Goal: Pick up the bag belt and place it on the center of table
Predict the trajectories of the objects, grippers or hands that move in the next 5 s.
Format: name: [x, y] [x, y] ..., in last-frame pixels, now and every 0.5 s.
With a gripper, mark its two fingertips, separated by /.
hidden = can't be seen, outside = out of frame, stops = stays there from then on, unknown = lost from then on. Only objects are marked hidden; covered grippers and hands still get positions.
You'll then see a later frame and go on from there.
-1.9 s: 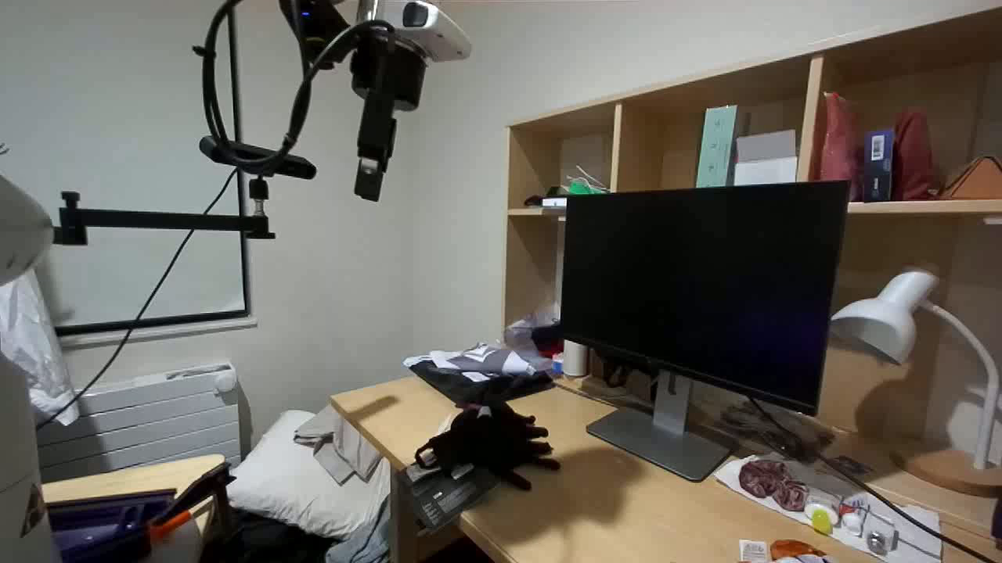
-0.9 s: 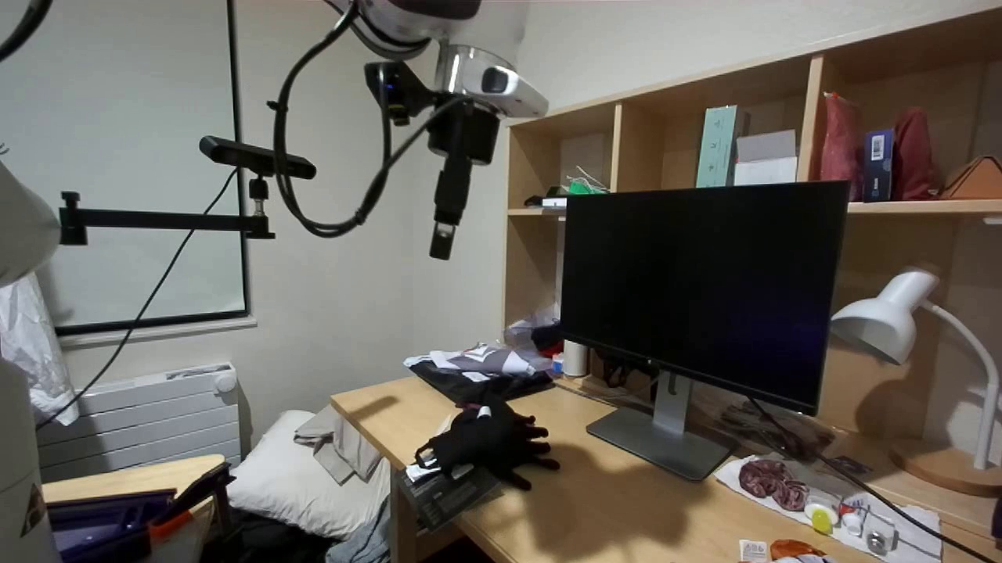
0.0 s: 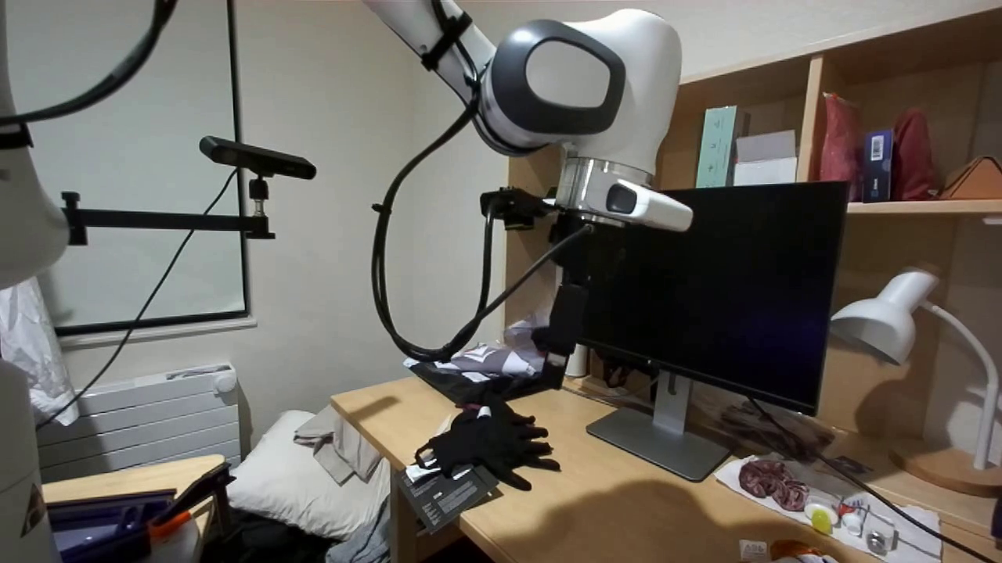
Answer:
gripper: [550, 384]/[559, 359] [613, 454]/[643, 419] [610, 470]/[648, 434] [637, 471]/[672, 436] outside outside outside outside outside outside outside

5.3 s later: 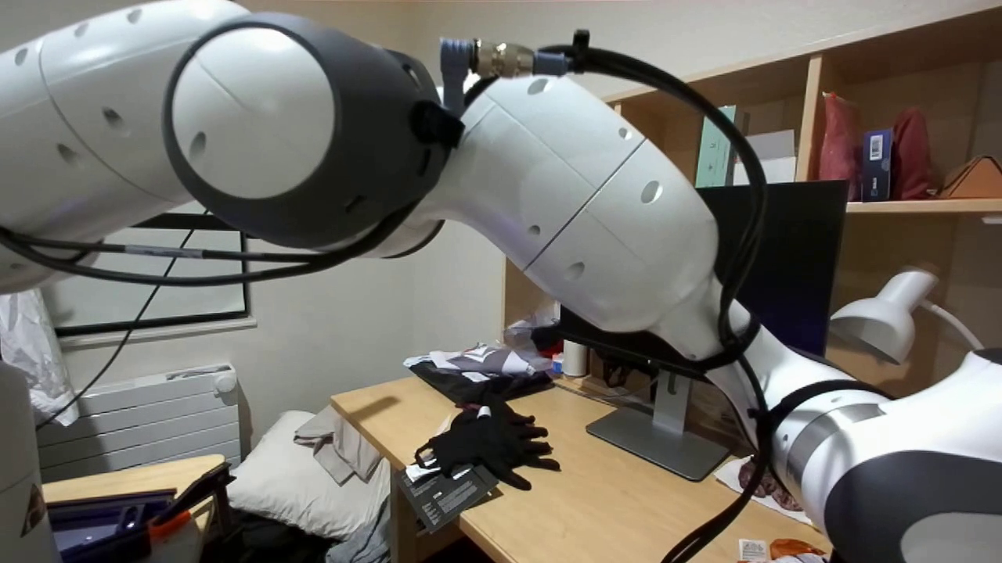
black bag belt: hidden hidden hidden hidden hidden [885, 402] [720, 285] [629, 354] [639, 368] [604, 387] [601, 422]
gripper: outside outside outside outside outside [895, 300]/[893, 298] [730, 208]/[729, 207] [639, 279]/[639, 278] [642, 284]/[642, 283] [620, 311]/[619, 310] [614, 362]/[612, 360]

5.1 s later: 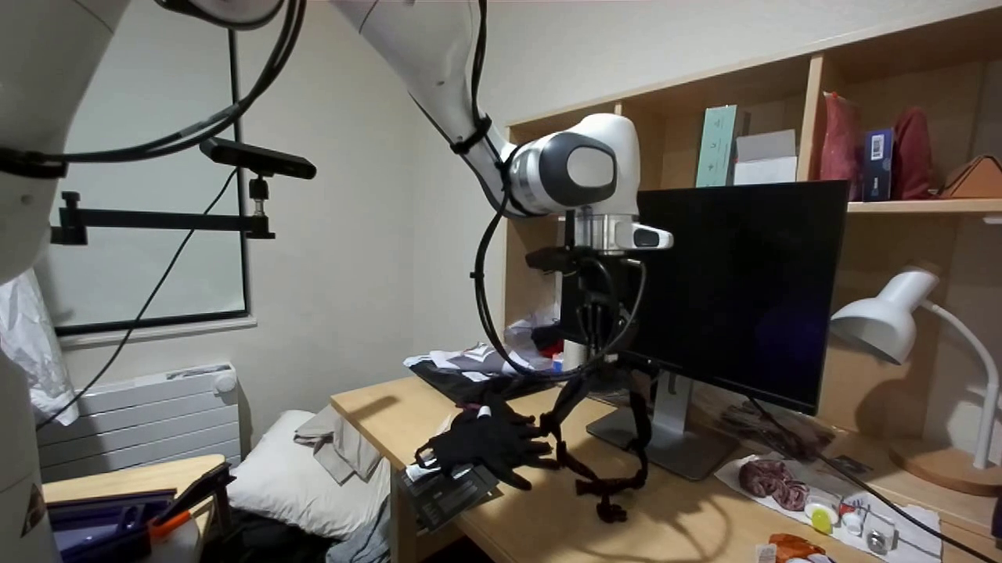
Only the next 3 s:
black bag belt: [600, 432] [595, 465] [598, 498] [598, 518] [604, 519] stops
gripper: [607, 377]/[604, 375] [605, 418]/[601, 416] [603, 467]/[600, 464] [604, 510]/[601, 507] [622, 506]/[607, 492] [634, 412]/[609, 392] [606, 332]/[579, 318]

